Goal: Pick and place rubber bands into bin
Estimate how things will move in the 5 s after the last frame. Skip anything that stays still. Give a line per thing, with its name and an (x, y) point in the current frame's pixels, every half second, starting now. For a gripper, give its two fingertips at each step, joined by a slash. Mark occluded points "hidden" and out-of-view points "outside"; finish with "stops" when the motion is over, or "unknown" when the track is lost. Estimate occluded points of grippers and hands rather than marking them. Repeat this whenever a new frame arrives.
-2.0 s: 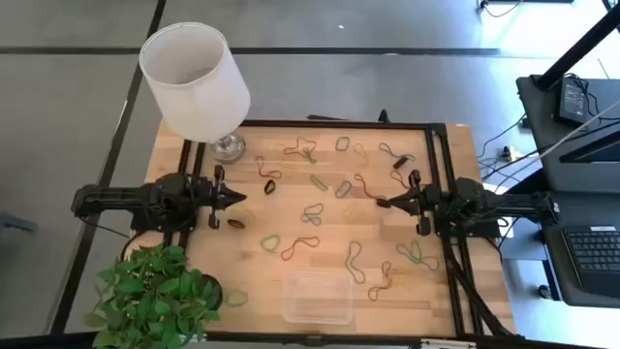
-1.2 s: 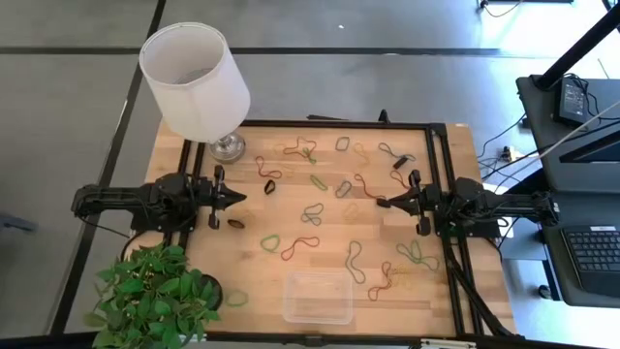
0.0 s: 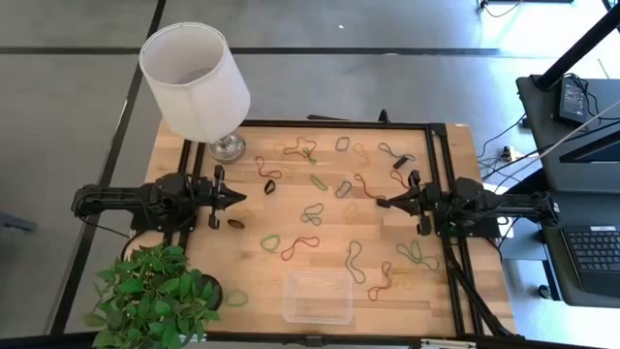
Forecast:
robot's right gripper: (389, 203)/(388, 201) (390, 191)/(390, 191) (394, 196)/(394, 196) (409, 242)/(409, 242) (403, 265)/(404, 259) (403, 273)/(403, 263) (406, 271)/(407, 265) (410, 271)/(410, 271) (396, 269)/(396, 269) (340, 284)/(340, 284) (316, 283)/(316, 283)

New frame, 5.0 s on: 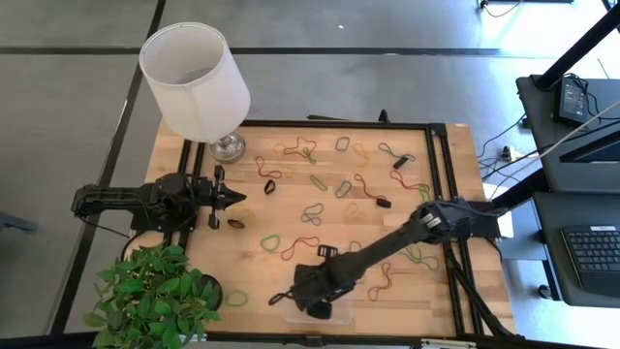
robot's left gripper: (247, 198)/(247, 198) (247, 198)/(247, 198) (247, 198)/(247, 198) (247, 198)/(247, 198) (246, 203)/(246, 203) (244, 199)/(244, 200) (261, 200)/(261, 200) (294, 202)/(294, 202) (307, 206)/(307, 206) (285, 248)/(285, 248) (258, 291)/(258, 292)
robot's right gripper: (316, 283)/(316, 283) (317, 291)/(318, 289) (322, 289)/(325, 282) (324, 271)/(324, 270) (344, 260)/(344, 260) (376, 274)/(376, 274) (391, 263)/(391, 263) (394, 258)/(394, 258) (389, 249)/(389, 248) (391, 250)/(391, 249) (399, 250)/(399, 250)

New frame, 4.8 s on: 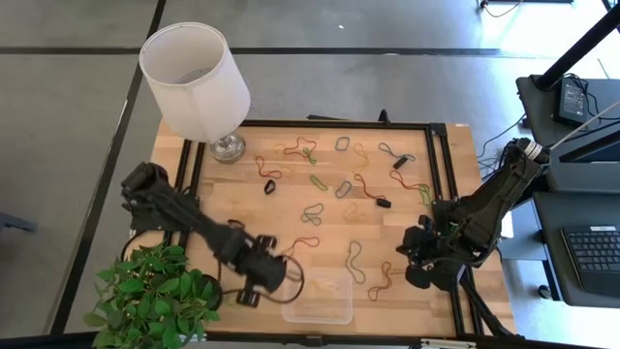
robot's left gripper: (267, 280)/(267, 280) (251, 295)/(250, 303) (246, 290)/(244, 300) (244, 290)/(243, 293) (248, 282)/(248, 282) (248, 283)/(247, 286) (240, 287)/(240, 295) (240, 290)/(240, 290) (248, 287)/(248, 287) (283, 272)/(283, 272) (319, 285)/(319, 285)
robot's right gripper: (398, 252)/(398, 251) (399, 250)/(399, 250) (399, 250)/(399, 249) (399, 250)/(399, 249) (399, 249)/(399, 248) (399, 250)/(399, 249) (399, 250)/(399, 250) (398, 250)/(398, 249) (398, 250)/(398, 249) (404, 256)/(404, 256) (400, 271)/(400, 271)

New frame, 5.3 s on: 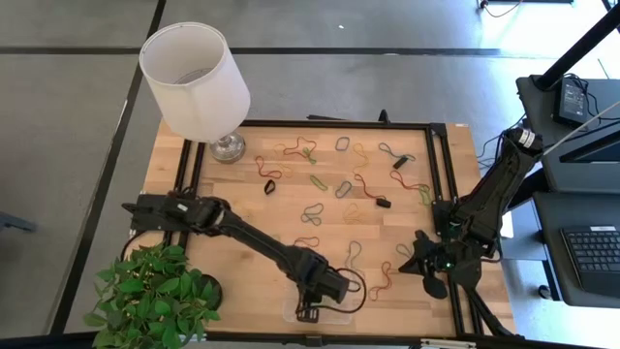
blue-gray rubber band: (343, 189) (343, 189) (343, 189) (343, 189) (343, 189) (343, 189) (343, 189) (343, 189) (344, 190) (354, 202) (343, 245)
robot's left gripper: (315, 297)/(315, 298) (316, 285)/(316, 294) (311, 247)/(311, 249) (295, 230)/(295, 230) (264, 212)/(264, 212) (260, 194)/(260, 194) (260, 194)/(260, 194) (260, 194)/(260, 194) (260, 194)/(260, 194) (261, 197)/(261, 198) (270, 211)/(270, 211)
robot's right gripper: (400, 273)/(400, 272) (401, 275)/(401, 274) (398, 271)/(398, 270) (384, 256)/(384, 256) (350, 216)/(350, 215) (336, 189)/(337, 188) (347, 183)/(353, 180) (349, 186)/(354, 183) (353, 188)/(354, 188) (359, 194)/(360, 194) (341, 252)/(341, 252)

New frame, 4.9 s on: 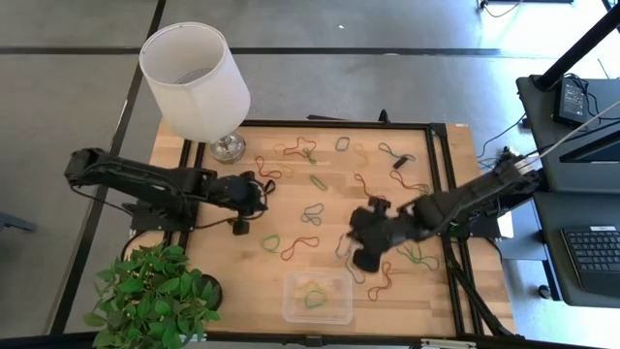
blue-gray rubber band: (343, 245) hidden hidden hidden (336, 291) stops
robot's left gripper: (268, 209)/(268, 209) (272, 221)/(272, 221) (271, 231)/(271, 231) (271, 232)/(271, 232) (270, 232)/(270, 232) (240, 220)/(240, 225) (235, 216)/(234, 224) (232, 220)/(232, 225) (250, 220)/(250, 220) (299, 241)/(299, 241) (317, 286)/(317, 286)
robot's right gripper: (346, 241)/(346, 241) (330, 281)/(330, 281) (340, 291)/(340, 288) (346, 293)/(347, 285) (366, 263)/(366, 262) (377, 235)/(377, 235) (374, 222)/(374, 222) (372, 212)/(372, 212) (373, 212)/(373, 211) (384, 218)/(384, 217) (387, 223)/(387, 222)

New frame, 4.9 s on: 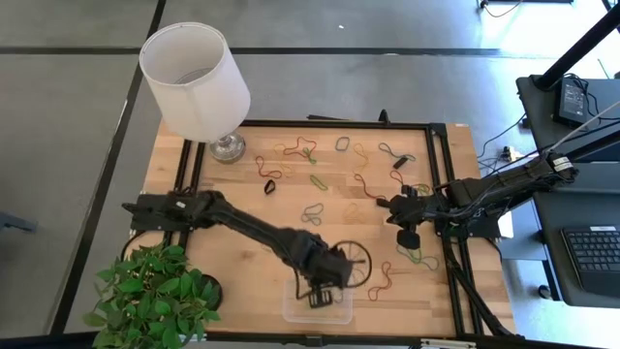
red rubber band: (368, 188) (368, 188) (368, 188) (368, 188) (368, 188) (368, 188) (368, 188) (368, 188) (366, 192) (362, 202) (358, 211)
robot's left gripper: (321, 279)/(322, 279) (302, 289)/(303, 295) (301, 261)/(301, 262) (293, 233)/(293, 233) (272, 209)/(272, 209) (266, 200)/(266, 200) stops
robot's right gripper: (387, 223)/(387, 222) (387, 223)/(387, 222) (380, 223)/(380, 223) (369, 214)/(369, 213) (361, 184)/(362, 183) (372, 160)/(376, 158) (375, 175)/(379, 173) (363, 185)/(369, 182) (359, 194)/(367, 189) (362, 197)/(362, 196) (366, 202)/(366, 202)

